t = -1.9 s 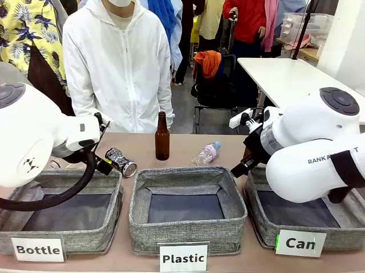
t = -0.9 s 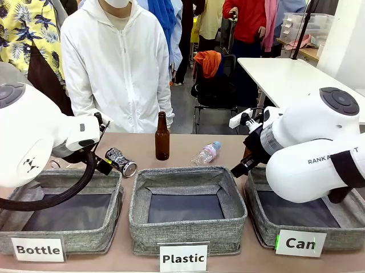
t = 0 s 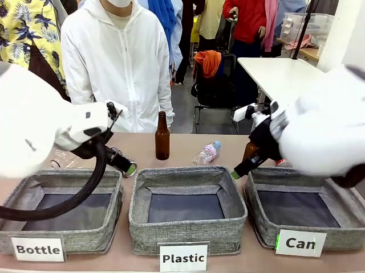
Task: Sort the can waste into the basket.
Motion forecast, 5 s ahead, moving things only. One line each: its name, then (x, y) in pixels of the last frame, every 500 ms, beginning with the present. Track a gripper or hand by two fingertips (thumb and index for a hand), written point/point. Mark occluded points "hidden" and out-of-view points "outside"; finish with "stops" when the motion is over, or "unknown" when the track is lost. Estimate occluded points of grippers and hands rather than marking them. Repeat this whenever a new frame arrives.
brown glass bottle: (252, 151) (252, 151) (252, 151) (252, 151) (252, 151) (252, 151) (252, 151) (252, 151) (240, 119) (202, 99) (151, 101)
hand on the right: outside outside outside outside outside outside (245, 126)/(260, 123) (249, 133)/(262, 136) (248, 100)/(257, 106) (214, 81)/(216, 89) (161, 92)/(156, 105)
robot's left gripper: (133, 171)/(113, 160) (84, 138)/(84, 145) outside outside outside/(2, 138) outside (83, 129)/(60, 132) (105, 138)/(81, 134) (117, 136)/(92, 135) (118, 140)/(96, 134) (108, 144)/(104, 129)
robot's right gripper: (252, 163)/(234, 174) (309, 150)/(319, 142) outside outside outside stops

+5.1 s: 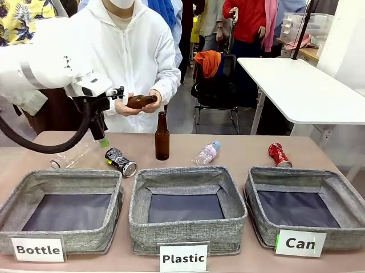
brown glass bottle: (140, 101) (121, 111) (78, 175) (67, 200) (68, 201) stops
large clear plastic bottle: (78, 148) (78, 148) (78, 148) (78, 148) (78, 148) (78, 148) (78, 148) (79, 147) (89, 138) (98, 129) (107, 120)
hand on the left: (133, 94)/(141, 110) (119, 103)/(121, 122) (86, 159)/(63, 178) (70, 184)/(55, 199) (92, 148)/(85, 158) (114, 111)/(116, 118) (129, 90)/(135, 95) (129, 92)/(135, 99) (124, 92)/(130, 102) (120, 92)/(125, 105) (115, 93)/(121, 107)
hand on the right: (151, 94)/(144, 108) (169, 131)/(171, 135) outside outside outside outside outside outside outside outside outside
robot's left gripper: (105, 146)/(106, 131) (34, 140)/(63, 125) outside outside outside/(16, 123) (64, 131)/(77, 117) (70, 138)/(79, 121) (96, 159)/(108, 140) (100, 160)/(115, 146) (103, 161)/(118, 146) (103, 161)/(118, 145)

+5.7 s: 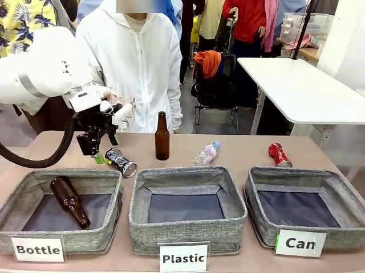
large clear plastic bottle: (120, 107) (122, 110) (124, 113) (148, 142) (176, 178) (183, 199) (180, 201) stops
hand on the left: (108, 93)/(114, 111) (110, 95)/(116, 116) (112, 97)/(119, 121) (143, 119)/(138, 145) (178, 156)/(166, 173) (180, 161)/(173, 171) (149, 122)/(149, 132) outside outside outside outside
robot's left gripper: (102, 162)/(117, 146) (37, 159)/(61, 133) outside outside outside (45, 152)/(65, 126) (53, 148)/(73, 126) (76, 145)/(95, 124) (108, 152)/(126, 138) (112, 164)/(129, 151) (112, 170)/(126, 160)

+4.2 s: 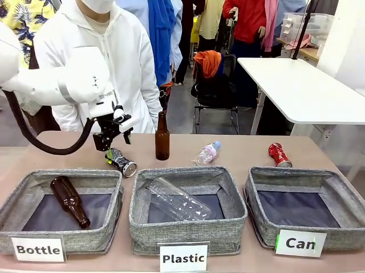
small plastic bottle with blue cap: (207, 154) (207, 154) (207, 154) (207, 154) (207, 154) (206, 156) (203, 161) (202, 167) (204, 180) (205, 192) (206, 200)
crushed black can: (121, 162) (121, 162) (120, 163) (119, 161) (102, 151) (93, 148) (97, 153) (100, 156) (103, 152) (106, 148) (146, 148)
hand on the right: outside outside (173, 132)/(177, 135) (189, 124)/(194, 127) (202, 133)/(211, 135) (202, 142)/(213, 146) (199, 143)/(210, 150) (197, 143)/(208, 152) outside outside outside
robot's left gripper: (112, 157)/(129, 144) (111, 167)/(128, 155) (118, 169)/(122, 166) (119, 167)/(119, 167) (102, 157)/(109, 151) (80, 157)/(87, 147) (75, 169)/(82, 157) (103, 165)/(110, 153) (77, 155)/(82, 142) (80, 158)/(86, 145) (153, 158)/(157, 145)

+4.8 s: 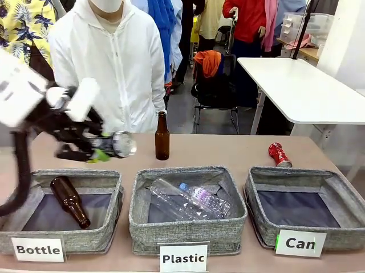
brown glass bottle: (163, 138) (163, 138) (163, 138) (163, 138) (163, 138) (162, 138) (143, 137) (91, 152) (50, 195) (51, 208) (51, 209)
crushed black can: (107, 146) (205, 151) (302, 156) (311, 171) (306, 187) (297, 204) stops
hand on the left: outside outside outside outside outside (154, 140)/(161, 153) (139, 135)/(144, 150) (89, 139)/(84, 161) (56, 179)/(34, 197) (64, 158)/(52, 166) (91, 137)/(86, 143)
robot's left gripper: (107, 158)/(112, 145) (235, 164)/(235, 152) (299, 168)/(295, 158) (310, 185)/(305, 174) (312, 192)/(303, 167) (317, 192)/(309, 169) (309, 183)/(299, 158) (230, 173)/(222, 147) (200, 173)/(190, 147) (196, 168)/(185, 143) (175, 151)/(158, 136)
robot's right gripper: outside outside outside outside outside outside outside outside (350, 179)/(355, 156) (355, 181)/(359, 157) (345, 180)/(350, 156)

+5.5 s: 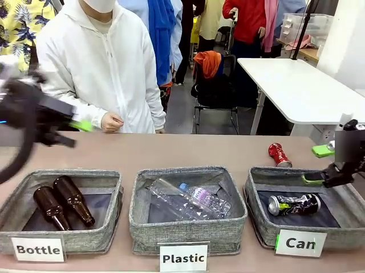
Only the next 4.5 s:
hand on the right: (157, 133)/(161, 136) (160, 133)/(164, 136) (162, 134)/(166, 136) stops
robot's left gripper: (89, 131)/(76, 145) outside/(0, 135) (5, 103)/(14, 132) (2, 103)/(11, 132) stops
robot's right gripper: (305, 179)/(313, 153) (292, 174)/(299, 147) (292, 176)/(300, 148) (292, 176)/(300, 148) (292, 176)/(300, 148) (282, 145)/(272, 131) (300, 140)/(277, 140) (301, 144)/(279, 143) (299, 149)/(275, 147) (297, 151)/(273, 149)

